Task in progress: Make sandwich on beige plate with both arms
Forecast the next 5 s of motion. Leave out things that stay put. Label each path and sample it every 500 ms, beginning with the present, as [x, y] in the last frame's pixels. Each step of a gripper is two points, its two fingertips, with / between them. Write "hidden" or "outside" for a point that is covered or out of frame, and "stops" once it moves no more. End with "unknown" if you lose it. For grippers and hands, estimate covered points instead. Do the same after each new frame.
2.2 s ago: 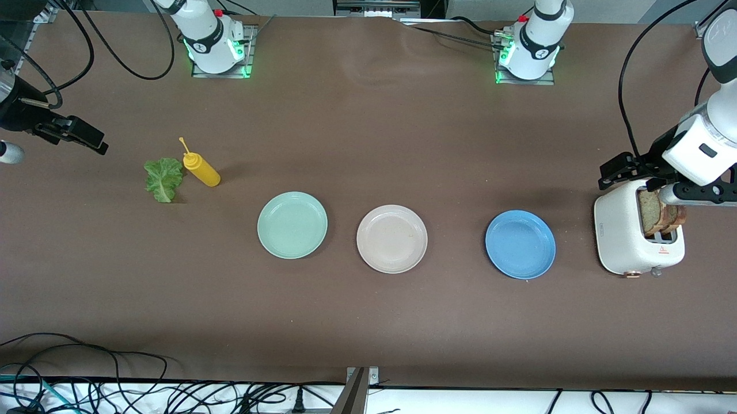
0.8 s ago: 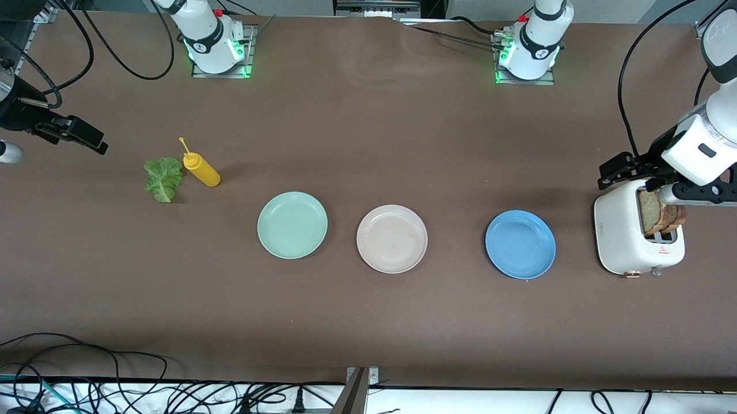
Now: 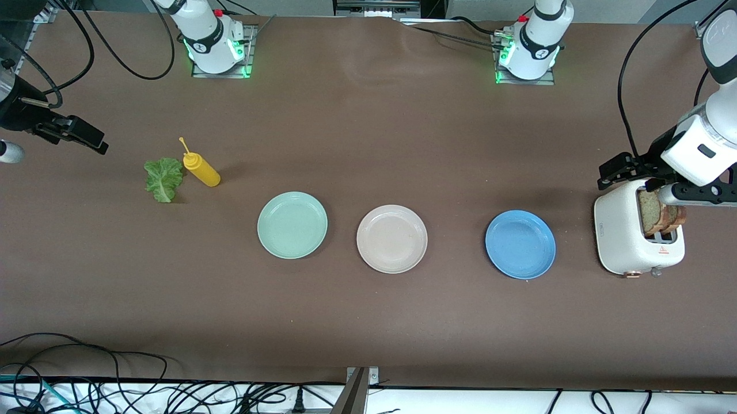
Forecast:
robot's left gripper: [601, 185]/[645, 187] [600, 185]/[645, 187] [599, 186]/[643, 188] [600, 186]/[643, 188] [600, 186]/[643, 188] [623, 192]/[666, 192] [655, 207]/[697, 208] [667, 215]/[707, 216] [662, 219]/[701, 220] stops

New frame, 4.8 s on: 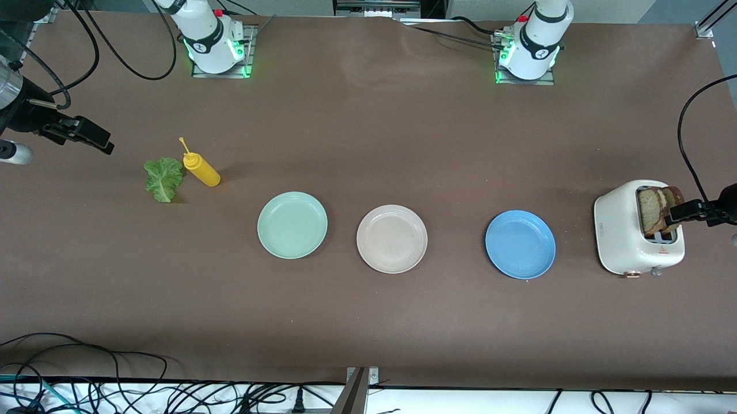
robot's left gripper: [668, 221]/[706, 222] [651, 211]/[688, 212] [643, 207]/[678, 208] [641, 208]/[675, 208] [640, 208]/[673, 209] [639, 210]/[673, 210] [637, 209]/[671, 210] [632, 210]/[662, 211] [640, 211]/[653, 212] [648, 211]/[654, 212] [650, 208]/[655, 209]

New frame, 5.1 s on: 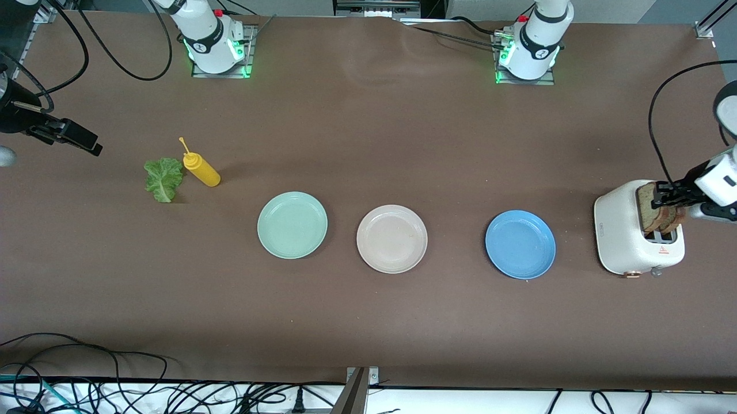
bread slice: [648, 208] [643, 206] [609, 204] [540, 192] [482, 188] [432, 191] [405, 210] [384, 229] [382, 240] stops
robot's left gripper: [653, 205]/[658, 206] [657, 200]/[661, 200] [616, 199]/[620, 199] [547, 188]/[551, 187] [484, 178]/[487, 178] [433, 182]/[436, 181] [401, 204]/[405, 204] [386, 227]/[389, 227] [385, 239]/[388, 238] [385, 248]/[388, 248] [386, 249]/[389, 248]
robot's right gripper: [55, 141]/[97, 151] [55, 141]/[97, 151] [49, 140]/[90, 152] [39, 138]/[84, 151] [22, 140]/[71, 155] [22, 143]/[71, 158] [23, 139]/[71, 155] [22, 134]/[66, 151] stops

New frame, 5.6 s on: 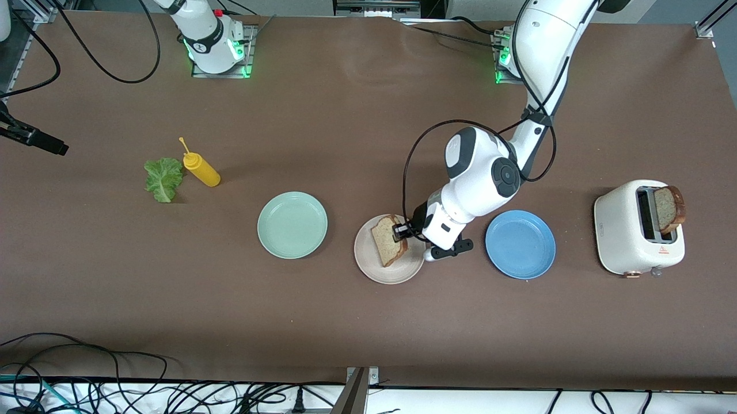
robot's left gripper: [393, 238]/[396, 237] [394, 237]/[396, 236] [401, 236]/[403, 235] [402, 239]/[404, 238] [402, 239]/[404, 238] [398, 241]/[403, 239] [400, 245]/[420, 240] [437, 248]/[463, 247] [509, 248]/[540, 248] [563, 250]/[597, 249] [571, 226]/[606, 227]
robot's right gripper: [21, 133]/[63, 150] [22, 134]/[64, 150] [22, 134]/[64, 150] [24, 133]/[66, 150] [23, 133]/[64, 150] [23, 133]/[65, 149] [27, 131]/[69, 145] [26, 131]/[68, 144] [40, 133]/[82, 144] [60, 135]/[100, 143] [60, 130]/[102, 136]

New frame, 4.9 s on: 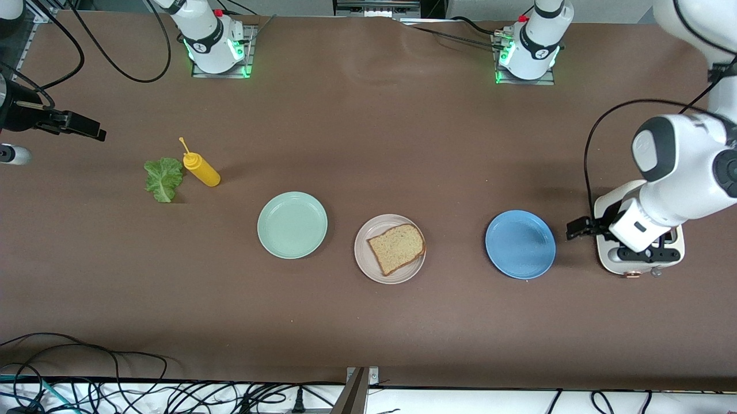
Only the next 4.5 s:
green lettuce leaf: [164, 179] [164, 179] [164, 179] [164, 179] [165, 179] [166, 179] [156, 179] [135, 189] [166, 194] [250, 198]
robot's left gripper: [569, 234]/[604, 235] [585, 182]/[622, 185] [605, 138]/[647, 143] [626, 104]/[672, 111] [632, 106]/[682, 110] [628, 114]/[677, 119] [624, 117]/[670, 124] [624, 118]/[670, 124] [635, 120]/[682, 125] [641, 122]/[688, 126]
robot's right gripper: [61, 130]/[102, 136] [66, 147]/[108, 152] [93, 168]/[127, 173] [120, 170]/[151, 173] [134, 180]/[164, 180] [154, 183]/[174, 183] [154, 183]/[158, 183] [127, 190]/[130, 189] [153, 201]/[157, 201] [250, 203]/[253, 204]

